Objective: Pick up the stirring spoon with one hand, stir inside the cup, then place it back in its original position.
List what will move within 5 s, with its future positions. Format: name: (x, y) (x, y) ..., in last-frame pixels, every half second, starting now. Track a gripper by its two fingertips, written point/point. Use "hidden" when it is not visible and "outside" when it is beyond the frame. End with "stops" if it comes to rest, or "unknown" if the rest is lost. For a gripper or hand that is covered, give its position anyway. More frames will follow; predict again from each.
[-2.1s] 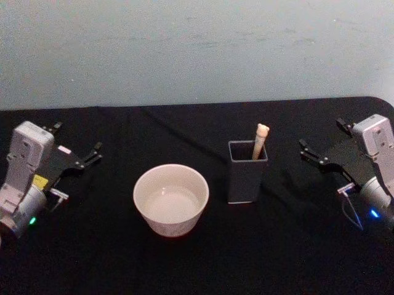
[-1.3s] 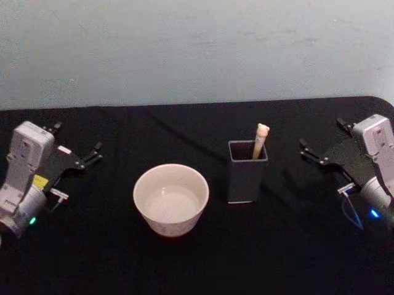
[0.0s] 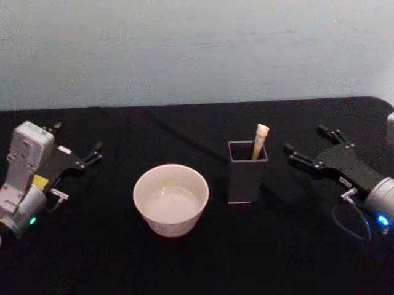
metal spoon with cream bear handle: (254, 161) (254, 161) (254, 161) (254, 161) (254, 161) (254, 161) (255, 160) (255, 160) (255, 154) (254, 131) (252, 99)
robot's right gripper: (290, 147)/(322, 129) (262, 147)/(292, 130) (248, 141)/(276, 126) (246, 141)/(274, 126) (246, 141)/(274, 126) (251, 137)/(268, 128) (258, 135)/(264, 132) (258, 135)/(264, 132) (258, 131)/(263, 128) (263, 105)/(269, 103) (263, 69)/(269, 67)

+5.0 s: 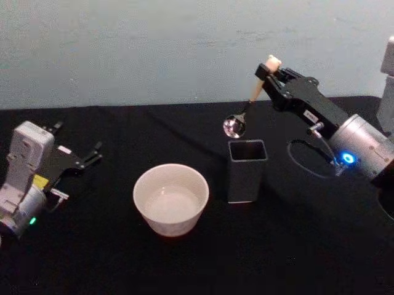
metal spoon with cream bear handle: (252, 99) (217, 110) (191, 147) (182, 178) (168, 190) (162, 179) (168, 185) (174, 191) (160, 184) (158, 182) (168, 186)
robot's right gripper: (263, 69)/(269, 67) (224, 81)/(230, 78) (192, 120)/(197, 115) (177, 158)/(181, 151) (156, 176)/(160, 169) (154, 154)/(158, 148) (175, 139)/(180, 134) (172, 168)/(177, 161) (147, 171)/(152, 165) (151, 138)/(156, 132) (175, 144)/(180, 138)

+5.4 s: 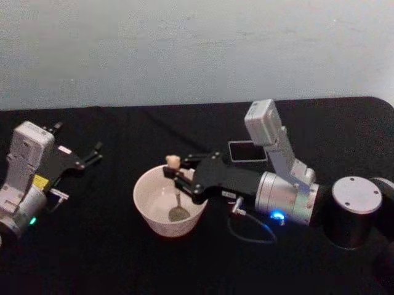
metal spoon with cream bear handle: (176, 190) (163, 179) (164, 171) (181, 175) (175, 184) (175, 171) (178, 159) (186, 148) (202, 123) (229, 109) (254, 108)
robot's right gripper: (167, 169)/(172, 163) (143, 169)/(148, 162) (156, 139)/(161, 134) (177, 150)/(182, 145) (154, 180)/(158, 174) (153, 153)/(158, 147) (174, 136)/(180, 131) (183, 122)/(189, 117) (203, 93)/(209, 90) (241, 69)/(247, 67) (265, 76)/(271, 74)

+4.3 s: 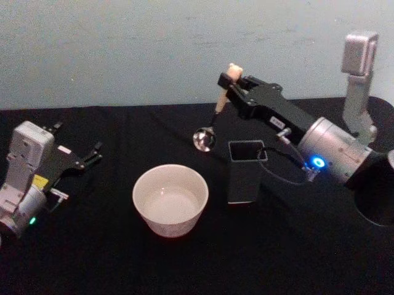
metal spoon with cream bear handle: (219, 109) (244, 108) (260, 113) (259, 128) (253, 145) (251, 152) (251, 153) (251, 154) (252, 158) (253, 162) (253, 162)
robot's right gripper: (225, 78)/(231, 75) (258, 70)/(264, 67) (270, 83)/(276, 81) (265, 98)/(272, 96) (255, 120)/(261, 118) (251, 128)/(257, 126) (252, 128)/(258, 126) (252, 128)/(258, 125) (244, 130)/(263, 122) (240, 133)/(268, 121) (250, 108)/(283, 94)

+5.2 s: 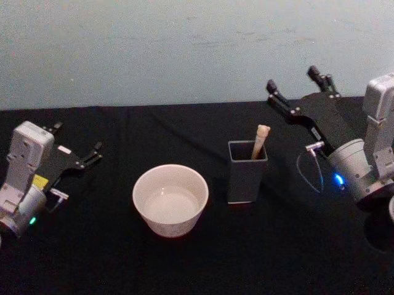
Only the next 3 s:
robot's right gripper: (273, 85)/(313, 71) (288, 125)/(327, 115) (287, 138)/(324, 130) stops

